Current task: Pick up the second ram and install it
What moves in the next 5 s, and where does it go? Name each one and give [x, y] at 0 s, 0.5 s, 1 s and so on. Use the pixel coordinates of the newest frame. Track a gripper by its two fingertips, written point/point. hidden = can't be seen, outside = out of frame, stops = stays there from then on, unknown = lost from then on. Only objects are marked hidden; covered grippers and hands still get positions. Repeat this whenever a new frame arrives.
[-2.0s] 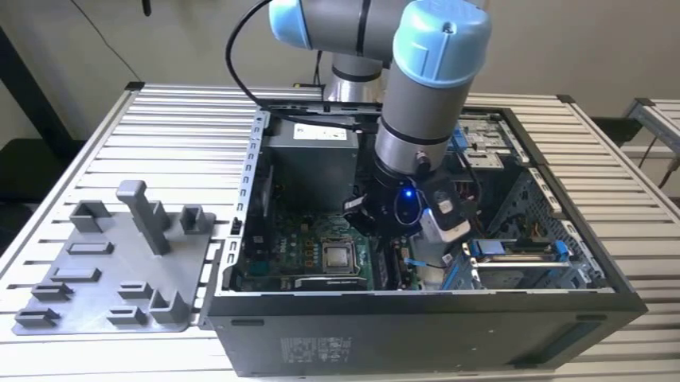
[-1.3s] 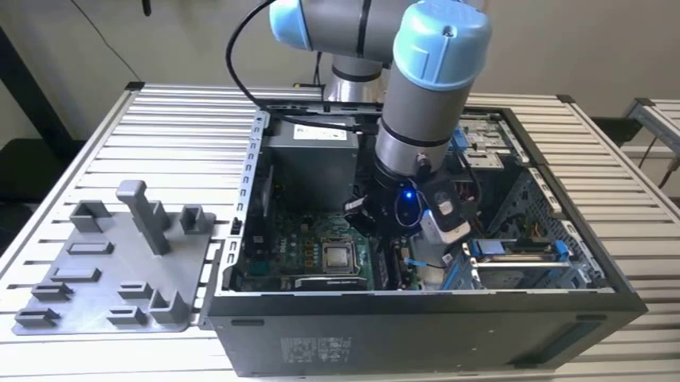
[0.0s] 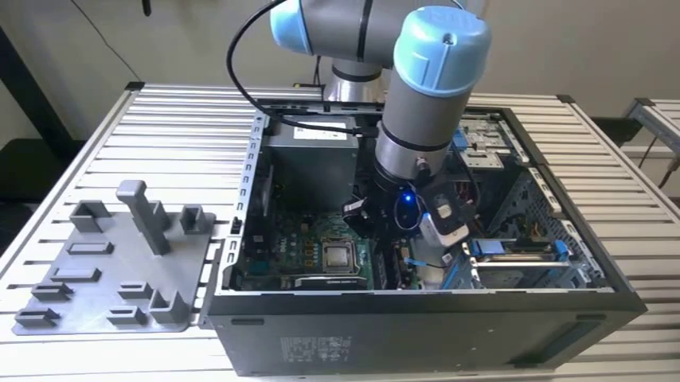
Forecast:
gripper: [383, 250]/[380, 250] [386, 246]/[378, 246] [389, 237]/[381, 237] [389, 233]/[381, 233] stops

